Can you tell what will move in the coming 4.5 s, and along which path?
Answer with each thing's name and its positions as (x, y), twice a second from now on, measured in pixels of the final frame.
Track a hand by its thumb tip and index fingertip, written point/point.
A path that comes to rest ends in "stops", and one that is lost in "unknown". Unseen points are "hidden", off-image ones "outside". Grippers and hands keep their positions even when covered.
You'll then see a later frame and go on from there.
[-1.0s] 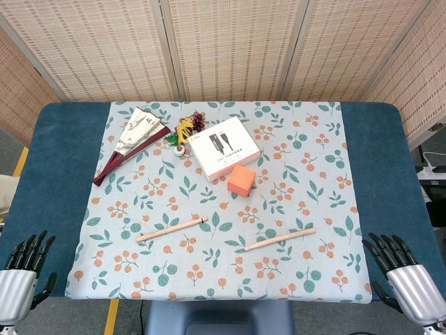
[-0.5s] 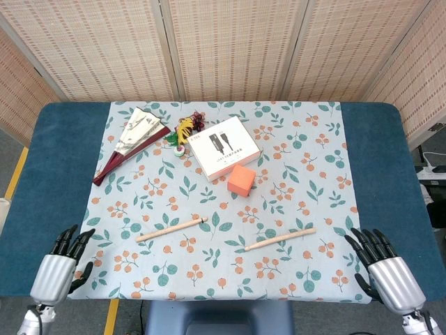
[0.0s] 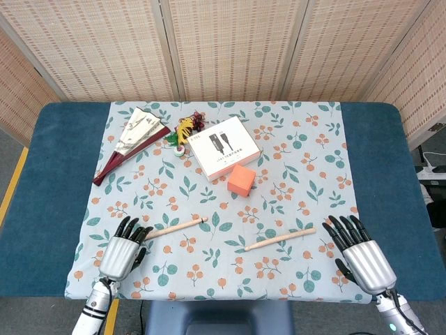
wooden drumstick: (172, 230) (172, 230) (172, 229) (172, 228) (171, 225) (159, 223) (157, 223) (156, 221) (161, 218) (179, 219)
wooden drumstick: (280, 239) (280, 239) (280, 239) (280, 239) (280, 239) (281, 240) (282, 243) (281, 244) (269, 238) (250, 231)
left hand: (145, 248)/(152, 228) (152, 244)/(158, 226) (157, 240)/(162, 225) (157, 239)/(162, 225) (155, 234)/(158, 223) (143, 233)/(146, 222) (140, 232)/(143, 221) (140, 231)/(143, 220) (146, 229)/(148, 218) (164, 232)/(166, 220)
right hand: (337, 260)/(323, 223) (339, 259)/(325, 223) (342, 258)/(328, 222) (341, 258)/(327, 222) (323, 253)/(305, 221) (301, 248)/(286, 227) (293, 246)/(285, 230) (290, 247)/(284, 233) (281, 242)/(277, 229) (263, 235)/(259, 223)

